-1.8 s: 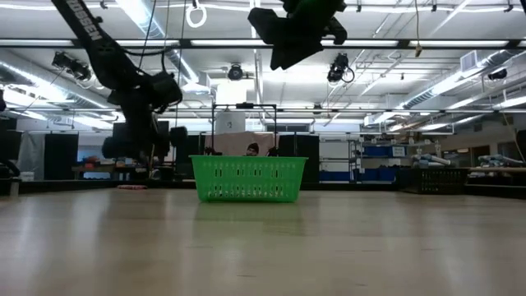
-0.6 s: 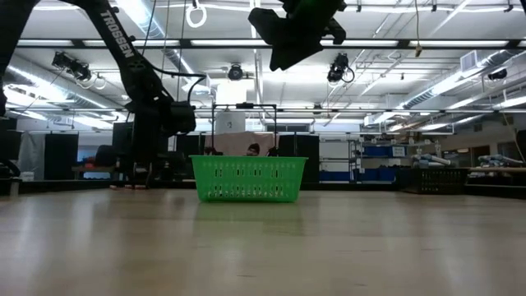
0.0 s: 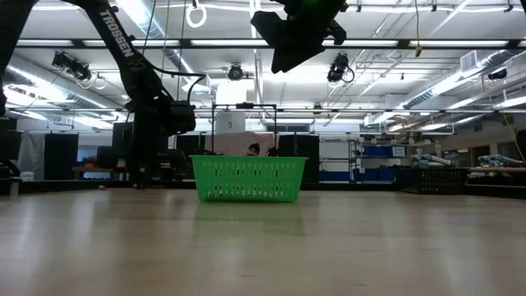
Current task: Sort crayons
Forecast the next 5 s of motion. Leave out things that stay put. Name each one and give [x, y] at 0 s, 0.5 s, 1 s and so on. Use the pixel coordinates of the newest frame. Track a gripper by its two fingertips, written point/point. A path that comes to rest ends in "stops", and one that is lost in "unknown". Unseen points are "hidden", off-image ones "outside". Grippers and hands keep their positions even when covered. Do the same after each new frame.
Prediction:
red crayon: [140, 187] [155, 187] [161, 187] [161, 187] [161, 187] [160, 187] [160, 187] [189, 139] hidden hidden hidden
robot's left gripper: [141, 187]/[142, 187] [160, 161]/[164, 160] [200, 123]/[200, 123] [165, 155]/[173, 155] [155, 187]/[170, 186] [153, 187]/[163, 186] [157, 188]/[159, 188] [193, 151]/[196, 150] [223, 28]/[225, 26] outside outside
robot's right gripper: [274, 71]/[283, 70] [296, 79]/[303, 75] [305, 63]/[313, 60] [289, 58]/[298, 56] [287, 60]/[296, 58] [287, 59]/[295, 58] [287, 60]/[296, 58] [294, 52]/[302, 48] [290, 7]/[298, 4] outside outside

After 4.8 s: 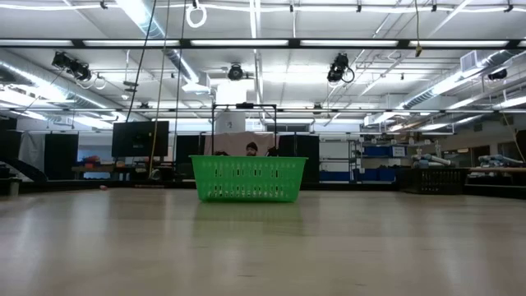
robot's left gripper: outside outside outside [140, 44]/[146, 38] [176, 83]/[185, 86] [178, 87]/[185, 91] [142, 119]/[155, 123] [109, 158]/[127, 157] [95, 177]/[114, 176] [93, 186]/[108, 186] [102, 188]/[106, 188]
robot's right gripper: outside outside outside [291, 4]/[292, 7] outside outside [472, 28]/[475, 39] [279, 49]/[288, 52] [211, 3]/[220, 12] outside outside

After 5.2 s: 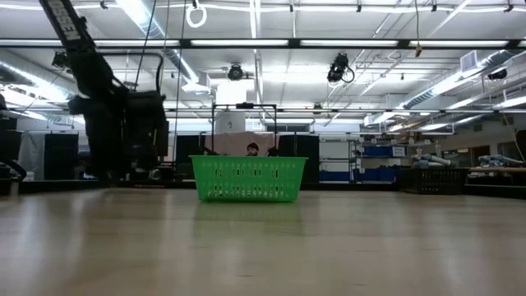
orange crayon: [113, 179] [161, 90] hidden hidden hidden hidden hidden hidden hidden hidden hidden
robot's left gripper: [112, 184]/[116, 184] [162, 106]/[166, 105] outside outside outside outside outside outside outside [161, 31]/[152, 11] [149, 153]/[164, 153]
robot's right gripper: outside outside outside outside outside outside outside outside outside outside outside/[448, 6]

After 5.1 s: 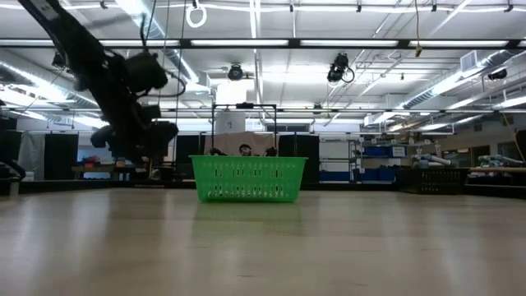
black crayon: [150, 186] [150, 186] [149, 186] [144, 186] [142, 186] [142, 186] [139, 186] [132, 187] stops
robot's left gripper: [145, 163]/[162, 164] [157, 165]/[174, 166] [153, 182]/[167, 183] [147, 182]/[160, 184] [137, 172]/[150, 175] [143, 182]/[154, 183] [142, 167]/[152, 168] [136, 173]/[142, 176] [136, 181]/[137, 183] [140, 188]/[139, 190] [140, 190]/[140, 191]
robot's right gripper: outside [277, 15]/[284, 16] [269, 25]/[276, 26] [270, 29]/[277, 30] [270, 32]/[277, 32] [270, 32]/[277, 32] [270, 32]/[277, 32] [269, 34]/[276, 35] [264, 32]/[271, 33] stops

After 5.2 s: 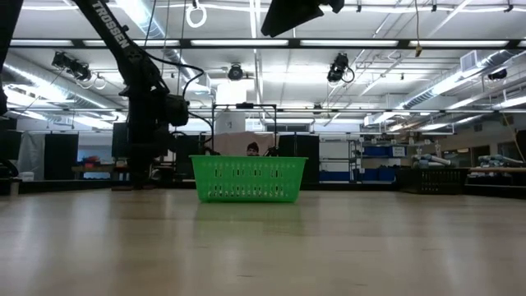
black crayon: [133, 187] [187, 95] [205, 24] [208, 7] [211, 2] [228, 7] [297, 38] hidden hidden hidden hidden
robot's left gripper: [141, 187]/[141, 187] [192, 92]/[192, 91] [209, 3]/[208, 2] outside outside outside outside outside outside outside outside
robot's right gripper: [264, 33]/[270, 35] [239, 39]/[246, 42] [203, 5]/[213, 18] outside/[208, 10] outside/[208, 7] outside/[204, 1] [244, 33]/[246, 35] [404, 99]/[407, 98] [417, 163]/[420, 162] [421, 187]/[424, 186] [406, 175]/[417, 173]

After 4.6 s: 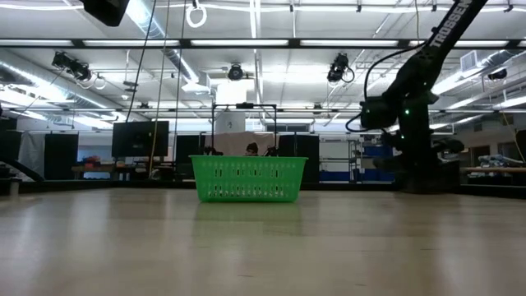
robot's left gripper: outside outside outside outside [158, 61]/[144, 47] [144, 44]/[129, 30] [135, 35]/[119, 22] [134, 44]/[117, 32] [137, 58]/[122, 50] [131, 44]/[114, 32] [141, 50]/[130, 40]
robot's right gripper: [418, 188]/[422, 187] [395, 165]/[406, 164] [376, 180]/[387, 179] [367, 151]/[377, 151] [324, 62]/[323, 70] [368, 2]/[362, 11] [390, 66]/[390, 67] [405, 41]/[404, 41] [399, 62]/[398, 63] stops

